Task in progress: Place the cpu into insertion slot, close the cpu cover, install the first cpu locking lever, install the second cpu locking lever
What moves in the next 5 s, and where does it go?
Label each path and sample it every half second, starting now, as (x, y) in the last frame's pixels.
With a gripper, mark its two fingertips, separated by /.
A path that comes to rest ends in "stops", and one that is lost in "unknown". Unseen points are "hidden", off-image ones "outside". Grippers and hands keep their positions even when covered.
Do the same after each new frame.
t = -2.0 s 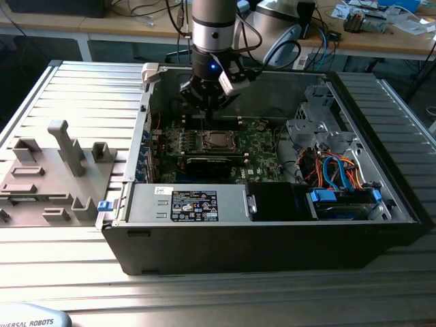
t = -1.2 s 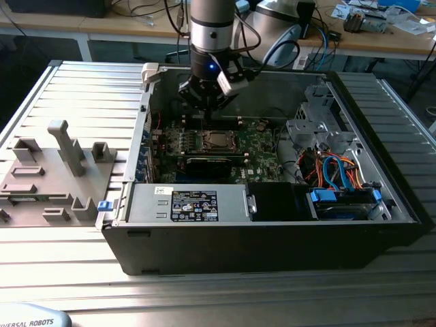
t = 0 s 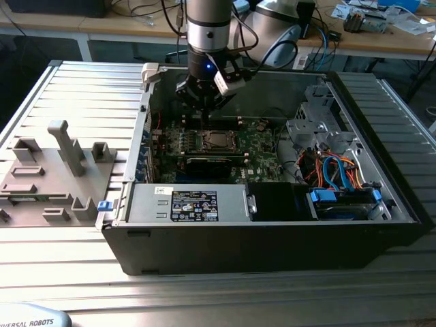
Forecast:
gripper: (206, 123)/(206, 123) (206, 123)/(205, 123) (201, 122)/(201, 122) (198, 122)/(198, 122) (198, 119)/(198, 119) (198, 119)/(198, 119) (198, 118)/(198, 118) (198, 117)/(198, 117) (198, 115)/(197, 115) stops

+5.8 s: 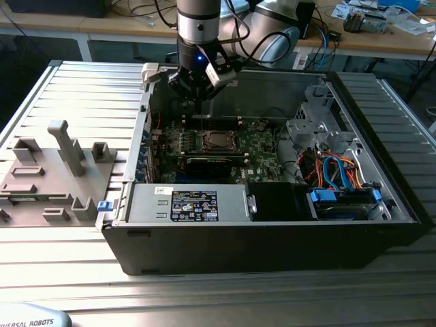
metal CPU locking lever: (202, 124) (202, 124) (202, 123) (203, 123) (204, 123) (208, 124) (212, 124) (215, 125) stops

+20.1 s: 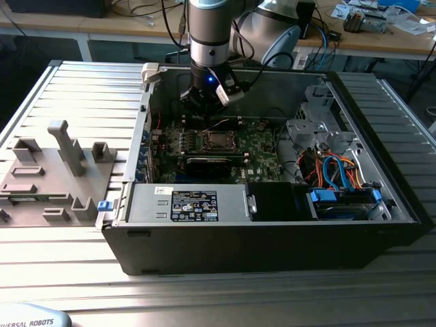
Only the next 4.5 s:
gripper: (207, 126)/(207, 126) (207, 126)/(207, 126) (207, 127)/(207, 127) (207, 127)/(207, 127) (208, 127)/(208, 127) (212, 128)/(211, 128) (215, 129)/(214, 129) (218, 130)/(218, 130) (220, 130)/(220, 130) (223, 130)/(223, 130)

